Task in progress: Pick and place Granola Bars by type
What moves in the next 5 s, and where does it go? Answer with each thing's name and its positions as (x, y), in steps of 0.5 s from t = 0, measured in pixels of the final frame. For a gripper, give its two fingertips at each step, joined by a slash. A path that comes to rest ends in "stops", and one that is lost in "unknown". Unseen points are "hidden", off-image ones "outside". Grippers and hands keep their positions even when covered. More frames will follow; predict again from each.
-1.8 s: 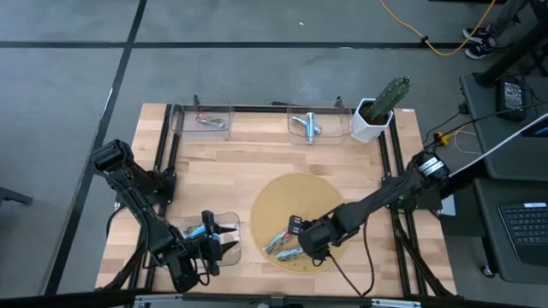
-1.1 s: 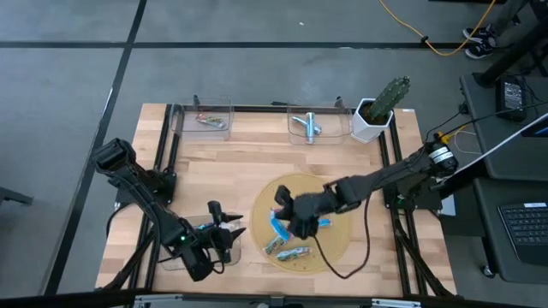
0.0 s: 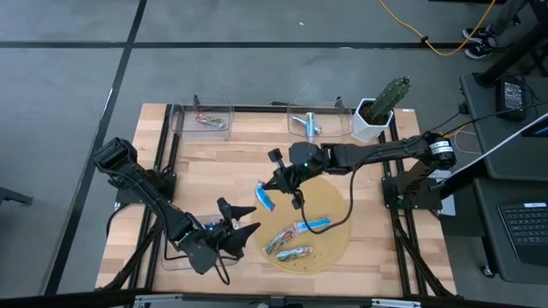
blue granola bar: (265, 197) (265, 196) (265, 197) (265, 198) (263, 196) (258, 192) (231, 152) (205, 112) hidden hidden hidden
robot's left gripper: (257, 208)/(260, 223) (267, 202)/(270, 216) (268, 197)/(272, 211) (269, 198)/(273, 210) (270, 200)/(270, 201) (267, 197)/(267, 197) (248, 174)/(248, 174) (217, 108)/(218, 108) (205, 95)/(205, 95) (209, 106)/(209, 106) (210, 110)/(211, 111)
robot's right gripper: (263, 189)/(263, 189) (261, 192)/(261, 192) (261, 192)/(261, 192) (261, 191)/(261, 191) (259, 191)/(259, 191) (267, 181)/(264, 174) (300, 179)/(297, 169) (294, 183)/(293, 175) stops

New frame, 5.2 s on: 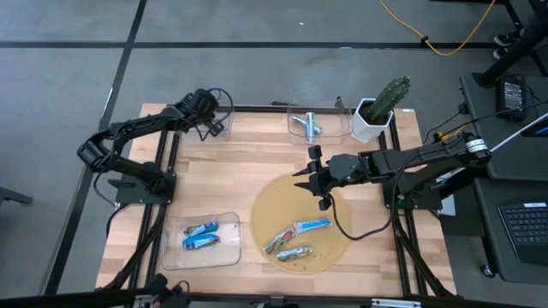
blue granola bar: (313, 225) (313, 225) (313, 225) (313, 225) (313, 225) (313, 225) (312, 225) (310, 224) (309, 222) (297, 208) (281, 191)
robot's left gripper: (211, 113)/(211, 113) (207, 113)/(212, 119) (215, 114)/(221, 122) (222, 138)/(225, 148) (224, 143)/(227, 153) (224, 142)/(227, 152) (224, 142)/(227, 152) (224, 141)/(227, 151) (224, 141)/(227, 151) (230, 146)/(233, 156) (256, 167)/(256, 178)
robot's right gripper: (295, 184)/(293, 176) (296, 184)/(294, 176) (313, 213)/(309, 206) (318, 218)/(315, 210) (322, 219)/(318, 208) (326, 225)/(322, 211) (325, 227)/(321, 212) (323, 226)/(319, 212) (321, 219)/(320, 215) (298, 201)/(298, 200) (279, 181)/(279, 180)

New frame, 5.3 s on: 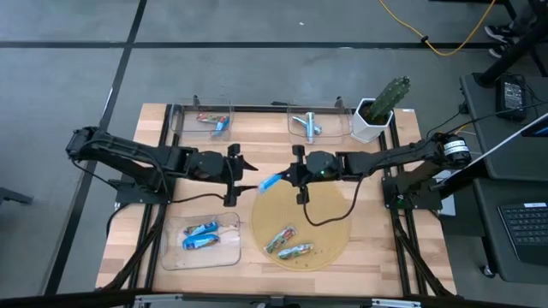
blue granola bar: (271, 181) (270, 178) (269, 175) (268, 173) (269, 173) (268, 174) (265, 172) (255, 153) (232, 127) (209, 101) hidden
robot's left gripper: (258, 170)/(257, 186) (263, 180)/(261, 197) (265, 174)/(265, 191) (264, 169)/(265, 185) (263, 174)/(263, 179) (262, 178)/(262, 178) (259, 175)/(259, 175) (246, 154)/(246, 154) (208, 106)/(208, 106) (201, 102)/(201, 102) (206, 108)/(206, 109)
robot's right gripper: (278, 177)/(277, 175) (277, 173)/(277, 172) (275, 170)/(275, 169) (272, 170)/(272, 168) (272, 170)/(272, 169) (272, 171)/(272, 168) (275, 180)/(274, 174) (284, 176)/(283, 162) (286, 188)/(284, 174) stops

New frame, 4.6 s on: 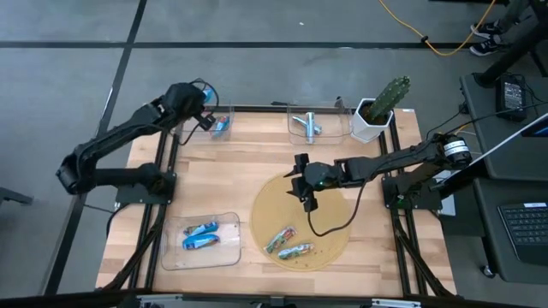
blue granola bar: (205, 96) hidden hidden hidden hidden (205, 121) stops
pale blue granola bar: (295, 252) (295, 252) (295, 252) (295, 252) (295, 252) (295, 252) (296, 252) (296, 251) (294, 246) (293, 226) (301, 194)
robot's left gripper: (202, 102)/(202, 102) (206, 110)/(206, 110) (205, 110)/(208, 113) (199, 118)/(205, 124) (209, 141)/(213, 148) (218, 152)/(222, 159) stops
robot's right gripper: (287, 191)/(285, 177) (289, 192)/(286, 177) (290, 192)/(287, 178) (298, 204)/(292, 191) (320, 239)/(309, 229) (314, 248)/(304, 237) (312, 253)/(302, 242) (310, 248)/(302, 238) (306, 242)/(304, 240) (307, 226)/(306, 224) (314, 201)/(314, 199)

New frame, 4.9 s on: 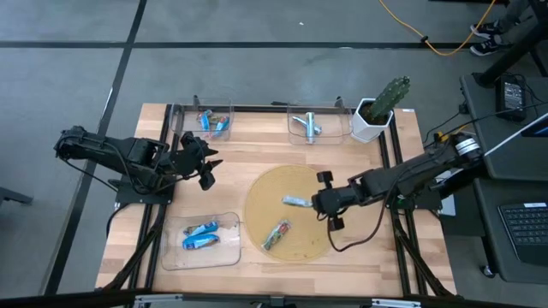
pale blue granola bar: (299, 202) (309, 163) (315, 137) (316, 123) (318, 115) (320, 119) (322, 123) stops
robot's right gripper: (313, 204)/(313, 203) (323, 165)/(323, 164) (328, 144)/(328, 143) (331, 131)/(332, 129) (330, 122)/(330, 120) (331, 124)/(332, 122) (331, 127)/(332, 123) (328, 128)/(330, 121) (311, 172)/(308, 163) (309, 227)/(302, 220) (301, 237)/(288, 225)

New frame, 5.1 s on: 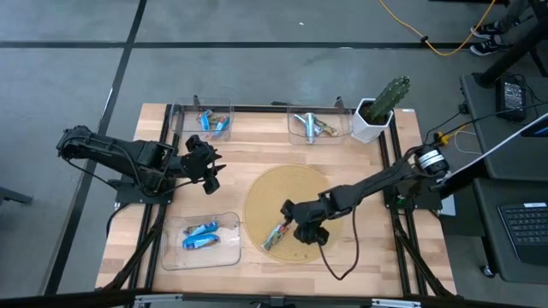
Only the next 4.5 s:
green and red granola bar: (276, 235) (275, 235) (275, 234) (275, 229) (276, 195) (276, 185) (276, 183) stops
robot's left gripper: (222, 158)/(225, 165) (222, 158)/(225, 165) (222, 157)/(225, 165) (222, 157)/(225, 165) (237, 169)/(239, 178) (255, 182)/(255, 195) (258, 174)/(259, 191) (268, 176)/(268, 193) (270, 179)/(271, 188) (270, 183)/(270, 183)
robot's right gripper: (298, 237)/(285, 226) (290, 231)/(277, 220) (289, 229)/(280, 223) (284, 222)/(284, 222) (288, 192)/(287, 192) (289, 174)/(289, 174) stops

